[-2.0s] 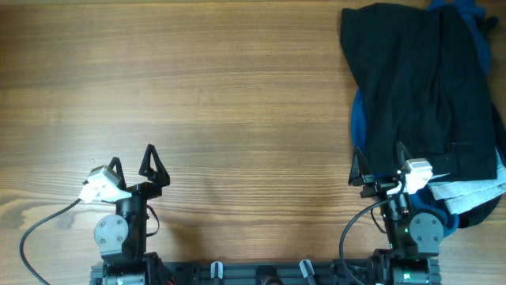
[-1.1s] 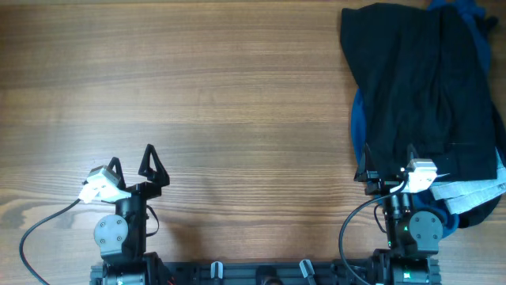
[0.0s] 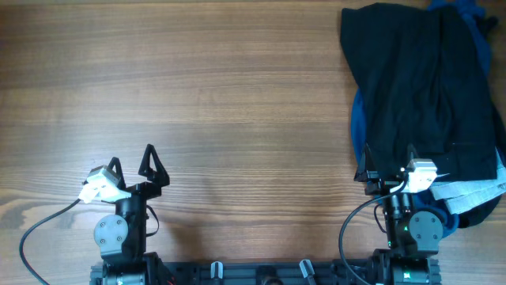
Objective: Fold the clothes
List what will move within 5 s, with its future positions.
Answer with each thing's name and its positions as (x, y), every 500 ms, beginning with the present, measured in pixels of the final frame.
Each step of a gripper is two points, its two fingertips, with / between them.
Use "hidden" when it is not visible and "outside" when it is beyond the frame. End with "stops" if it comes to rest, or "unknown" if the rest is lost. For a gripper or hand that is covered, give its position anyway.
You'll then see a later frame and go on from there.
black shorts: (421, 90) (421, 90) (421, 90) (421, 90) (421, 90) (421, 90) (421, 90) (416, 82) (398, 88) stops
robot's left gripper: (117, 158)/(149, 146) (108, 147)/(143, 134) (122, 85)/(161, 73) (214, 93)/(251, 93) (244, 72)/(279, 79) (250, 72)/(285, 83) (252, 73)/(279, 81) (213, 49)/(214, 50) (164, 54)/(164, 54) (214, 88)/(225, 88) (270, 100)/(288, 107)
robot's right gripper: (366, 144)/(407, 145) (376, 136)/(422, 136) (378, 83)/(425, 85) (381, 81)/(424, 90) (472, 133)/(492, 169) (432, 136)/(447, 158) (441, 150)/(446, 159) (387, 107)/(387, 107) (242, 91)/(242, 91) (344, 95)/(380, 112) (413, 125)/(448, 149)

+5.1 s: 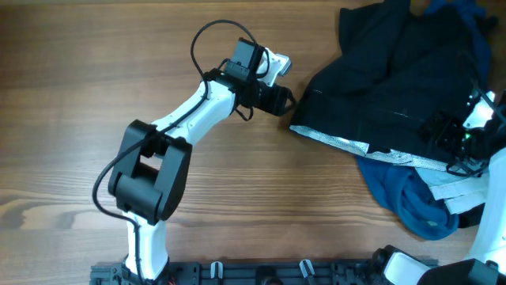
black shorts: (398, 88) (398, 88) (398, 88) (398, 88) (360, 101) (322, 114) (281, 121) (250, 110) (250, 107) (250, 101) (250, 101)
robot's left gripper: (278, 96)/(295, 104) (299, 111)/(308, 116) (304, 117)/(304, 117) (303, 116)/(303, 116) (224, 38)/(224, 38) (136, 74)/(136, 74) (161, 47)/(161, 47) (159, 27)/(159, 27) (140, 19)/(179, 11) (170, 21)/(208, 25) (218, 21)/(248, 42)
robot's right gripper: (417, 130)/(452, 154) (420, 127)/(452, 150) (440, 137)/(468, 163) (448, 151)/(448, 151) (443, 70)/(443, 70) (465, 95)/(466, 95) (403, 44)/(403, 44) (335, 29)/(335, 29) (310, 9)/(344, 14) (315, 47)/(350, 52) (315, 59)/(350, 64)

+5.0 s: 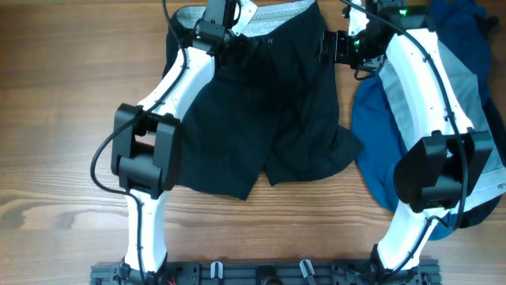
black shorts: (250, 101) (250, 101) (247, 97) (244, 89) (243, 90) (242, 91) (247, 95) (251, 98) (240, 104) (223, 113) (209, 115)
robot's left gripper: (218, 21)/(248, 42) (229, 37)/(237, 42) (220, 8)/(220, 8) (167, 21)/(203, 27) (147, 71)/(187, 68) (149, 72)/(189, 67) (150, 70)/(188, 66) (165, 31)/(197, 36) (181, 48)/(192, 49) (132, 94)/(132, 94) (115, 94)/(115, 94)
robot's right gripper: (315, 59)/(350, 64) (315, 62)/(350, 67) (316, 63)/(350, 68) (315, 64)/(350, 70) (315, 112)/(342, 113) (337, 122)/(338, 122) (338, 123)/(369, 134) (315, 118)/(344, 121) (312, 118)/(340, 121) (295, 111)/(321, 111) (237, 152)/(263, 146)

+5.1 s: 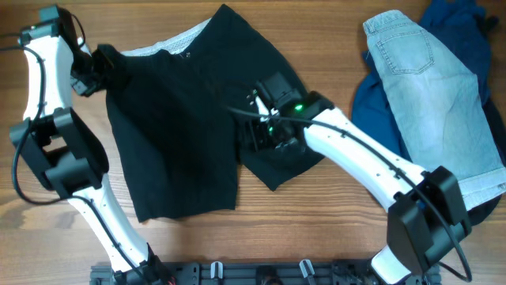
black shorts: (206, 116) (206, 116) (205, 116) (212, 117) (221, 118) (229, 105) (234, 99) stops
robot's left gripper: (113, 86)/(113, 85) (78, 54)/(117, 33) (65, 52)/(108, 30) (74, 51)/(117, 31) (82, 47)/(125, 28) (86, 47)/(128, 28) (87, 40)/(131, 31) (108, 58)/(144, 62) (124, 73)/(143, 75) (133, 74)/(133, 74) (118, 79)/(142, 77)
robot's right gripper: (245, 141)/(271, 136) (227, 150)/(250, 143) (233, 155)/(233, 155) (297, 118)/(318, 119) (322, 113)/(323, 113) (317, 65)/(317, 65) (310, 43)/(344, 44) (255, 78)/(289, 76) (236, 107)/(266, 100) (227, 136)/(253, 125) (233, 164)/(279, 162)

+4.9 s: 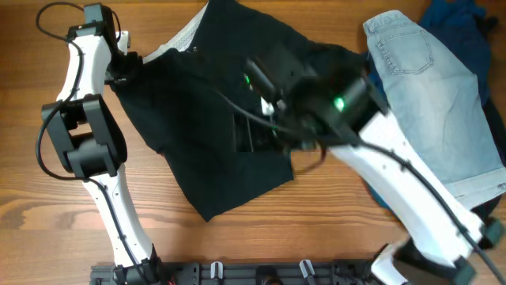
black shorts: (235, 97) (235, 97) (235, 97) (234, 102) (239, 101) (240, 101) (240, 101) (242, 100) (254, 93) (266, 83) (266, 83)
robot's left gripper: (119, 80)/(142, 78) (118, 77)/(142, 74) (116, 78)/(140, 74) (118, 78)/(134, 75) (131, 89)/(131, 89) (119, 63)/(119, 63) (116, 63)/(116, 63) (113, 63)/(113, 63) (121, 70)/(121, 70) (171, 113)/(181, 112) (170, 131)/(189, 129)
robot's right gripper: (234, 143)/(278, 139) (199, 181)/(223, 167) (193, 199)/(216, 176) (214, 191)/(214, 191) (282, 140)/(282, 140) (242, 176)/(268, 175) (217, 187)/(243, 165) (221, 188)/(223, 185) (274, 159)/(274, 159) (311, 124)/(311, 124) (310, 125)/(311, 124)

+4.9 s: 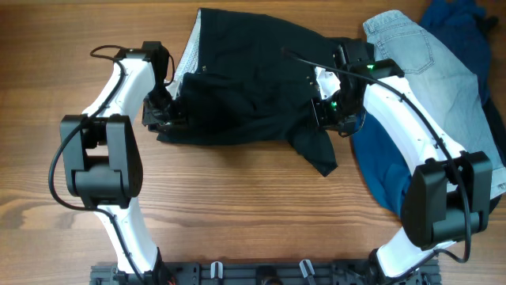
black shorts: (266, 83) (266, 83) (266, 84) (266, 85) (267, 87) (267, 88) (267, 88) (265, 87) (262, 83) (219, 101) (215, 53)
robot's left gripper: (171, 133)/(188, 131) (175, 132)/(175, 132) (159, 140)/(179, 127) (162, 144)/(179, 127) (169, 126)/(169, 126) (167, 123)/(167, 123) (166, 123)/(166, 123) (160, 113)/(160, 113) (154, 101)/(155, 101) (83, 69)/(83, 69) outside
robot's right gripper: (310, 124)/(311, 124) (310, 125)/(311, 125) (310, 125)/(312, 125) (309, 125)/(312, 124) (307, 136)/(325, 134) (298, 152)/(315, 148) (305, 155)/(306, 155) (293, 158)/(315, 152) (306, 148)/(307, 148) (347, 107)/(348, 107) outside

